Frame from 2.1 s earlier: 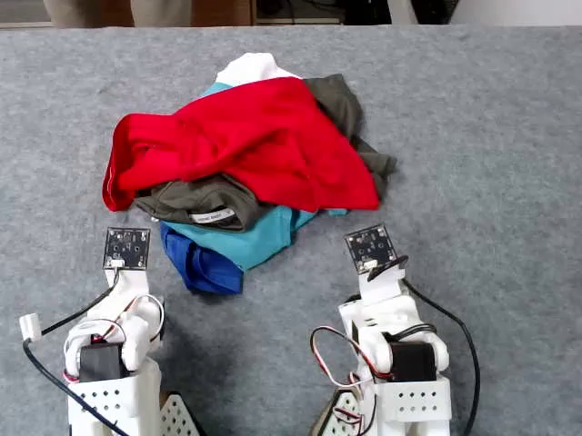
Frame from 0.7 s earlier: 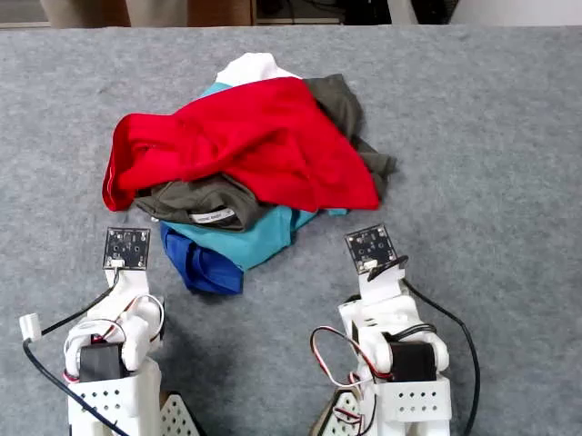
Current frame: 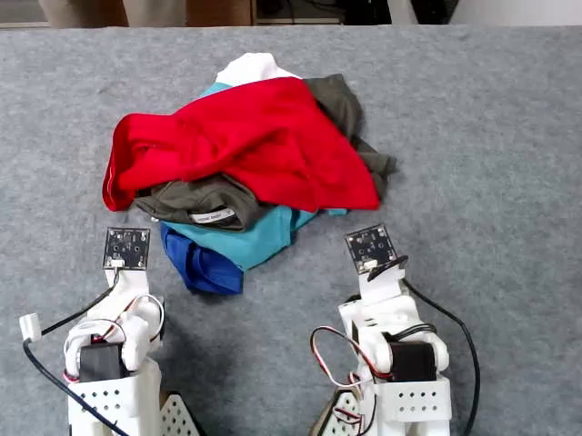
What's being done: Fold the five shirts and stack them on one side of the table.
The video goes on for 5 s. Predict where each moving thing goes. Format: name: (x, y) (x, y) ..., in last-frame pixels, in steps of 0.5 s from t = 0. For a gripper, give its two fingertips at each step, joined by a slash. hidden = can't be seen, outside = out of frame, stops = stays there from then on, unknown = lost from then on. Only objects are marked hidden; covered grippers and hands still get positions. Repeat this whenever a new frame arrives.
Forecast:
left gripper: (130, 295)/(135, 295) (130, 295)/(135, 295) (126, 295)/(131, 295) (119, 295)/(124, 295) (113, 295)/(118, 295) (106, 296)/(112, 296) stops
right gripper: (366, 291)/(371, 289) (366, 291)/(371, 289) (352, 277)/(357, 274) (323, 235)/(334, 231) (289, 182)/(308, 176) (255, 129)/(282, 121) (264, 122)/(284, 117) (273, 116)/(286, 112) (282, 107)/(295, 104) (282, 118)/(308, 112) (277, 140)/(293, 136)

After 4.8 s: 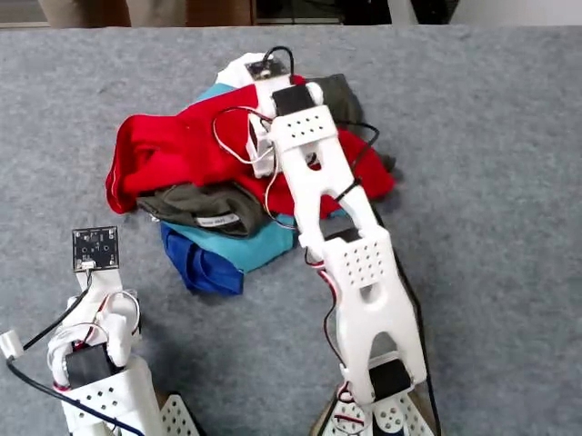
red shirt: (252, 152) (250, 148) (258, 141) (414, 136) (490, 172) (509, 204) (485, 215) (466, 224) (466, 225) (462, 229) (460, 229)
dark olive shirt: (261, 159) (261, 158) (261, 158) (261, 158) (261, 158) (263, 156) (267, 151) (236, 141) (88, 119) (34, 130) (45, 161)
teal shirt: (236, 185) (236, 185) (236, 185) (236, 185) (236, 185) (236, 185) (236, 184) (209, 180) (92, 171) (44, 190) (36, 197)
royal blue shirt: (214, 232) (214, 232) (214, 232) (214, 232) (214, 232) (214, 232) (214, 232) (202, 229) (150, 219) (121, 223) (115, 223)
white shirt: (254, 104) (254, 104) (254, 104) (254, 104) (254, 104) (254, 104) (254, 104) (224, 101) (103, 89) hidden hidden
left gripper: (105, 295)/(111, 295) (105, 295)/(111, 295) (105, 295)/(111, 295) (105, 295)/(111, 295) (106, 250)/(136, 249) (129, 203)/(172, 202) (186, 171)/(215, 172) (196, 146)/(212, 149) (48, 153)/(54, 150) (8, 166)/(9, 162) (58, 197)/(92, 196)
right gripper: (271, 153)/(293, 147) (286, 122)/(294, 120) (324, 83)/(330, 82) (496, 69)/(501, 71) (553, 118)/(559, 122) (546, 165)/(551, 168) (497, 187)/(502, 189) (457, 206)/(462, 207) (449, 208)/(454, 209) (424, 213)/(430, 213) (419, 210)/(425, 210)

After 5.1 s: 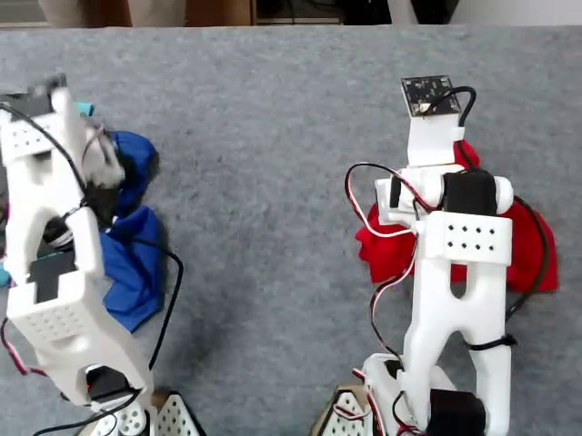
red shirt: (460, 229) (457, 225) (450, 221) (443, 218) (327, 204) (139, 183) (235, 184) (294, 193) stops
teal shirt: (36, 198) (35, 196) (33, 198) (32, 201) (31, 207) (29, 216) stops
royal blue shirt: (115, 223) (105, 227) (80, 200) (54, 173) (44, 164) stops
left gripper: (73, 204)/(115, 204) (60, 221)/(68, 218) (35, 197)/(43, 193) (10, 173)/(17, 169) outside outside (0, 195)/(13, 171) (91, 195)/(144, 193) (291, 239)/(316, 255) (327, 248)/(349, 267) (333, 244)/(340, 250)
right gripper: (419, 209)/(425, 209) (421, 196)/(426, 196) (403, 195)/(409, 194) (385, 193)/(391, 192) (288, 155)/(293, 153) (136, 94)/(142, 89) (344, 156)/(349, 154) (411, 186)/(417, 185) (441, 173)/(462, 162) (495, 185)/(517, 173) (499, 187)/(521, 175)

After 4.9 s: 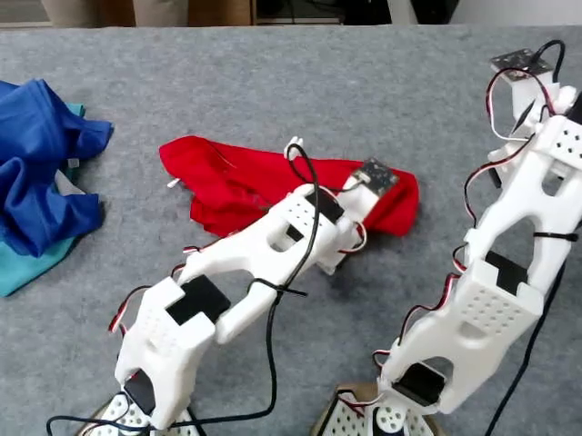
red shirt: (294, 193) (293, 191) (287, 187) (262, 159) (227, 165) (189, 180) (185, 184) (187, 191) (211, 219) (229, 267) (237, 276)
left gripper: (331, 247)/(339, 254) (339, 230)/(343, 234) (323, 189)/(327, 192) (215, 109)/(220, 111) (133, 155)/(137, 156) (62, 236)/(65, 234) (76, 254)/(80, 252) (81, 261)/(85, 259) (75, 266)/(78, 264) (56, 258)/(60, 257) (81, 261)/(85, 261)
right gripper: (498, 186)/(520, 174) (501, 188)/(522, 177) (501, 189)/(523, 177) (490, 196)/(512, 182) (392, 183)/(414, 165) (273, 165)/(296, 143) (249, 178)/(264, 163) (254, 190)/(260, 185) (315, 227)/(321, 218) (387, 258)/(402, 227) (395, 272)/(424, 230)

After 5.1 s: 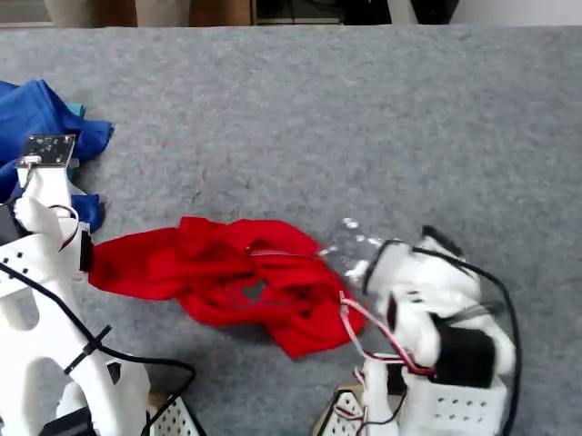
red shirt: (238, 276) (236, 276) (236, 276) (236, 276) (236, 276) (236, 276) (236, 276) (236, 276) (236, 276) (242, 268) (270, 288)
left gripper: (88, 262)/(92, 262) (79, 276)/(83, 275) (76, 277)/(80, 276) (75, 277)/(79, 276) (75, 277)/(79, 276) (77, 278)/(80, 278) (78, 280)/(82, 279) (78, 281)/(82, 280) (78, 281)/(82, 280) (53, 233)/(57, 233) (35, 245)/(38, 243)
right gripper: (393, 273)/(426, 230) (353, 283)/(366, 238) (341, 283)/(348, 239) (326, 283)/(329, 243) (324, 283)/(328, 243) (323, 280)/(328, 240) (322, 277)/(329, 235) (320, 262)/(321, 253) (318, 255)/(319, 250) (338, 203)/(342, 198) (420, 213)/(422, 208)

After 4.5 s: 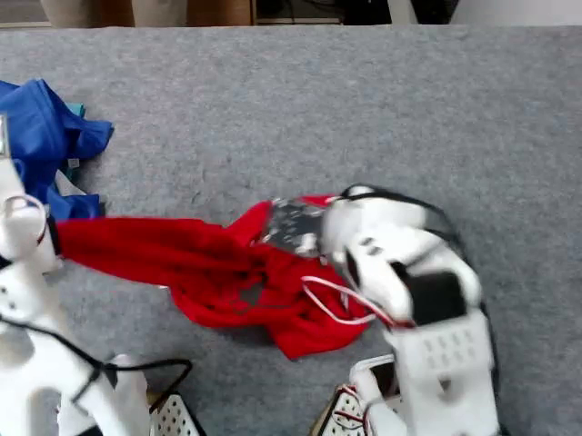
red shirt: (242, 268) (270, 288) (299, 307) (327, 327) (280, 217) (280, 194) (280, 210) (281, 242) stops
left gripper: (53, 233)/(57, 233) (35, 245)/(38, 243) (18, 256)/(19, 254) (0, 268)/(0, 265) (36, 123)/(43, 123) (99, 81)/(104, 81) (118, 109)/(123, 110) (130, 191)/(135, 192) (130, 241)/(135, 242) (130, 255)/(135, 256) (119, 266)/(132, 266)
right gripper: (338, 203)/(342, 198) (420, 213)/(422, 208) (501, 222)/(502, 219) (580, 232)/(580, 229) (511, 61)/(518, 59) (413, 25)/(420, 22) (394, 91)/(398, 87) (393, 218)/(394, 212) (376, 310)/(378, 305) (373, 326)/(375, 320) (372, 335)/(379, 312)

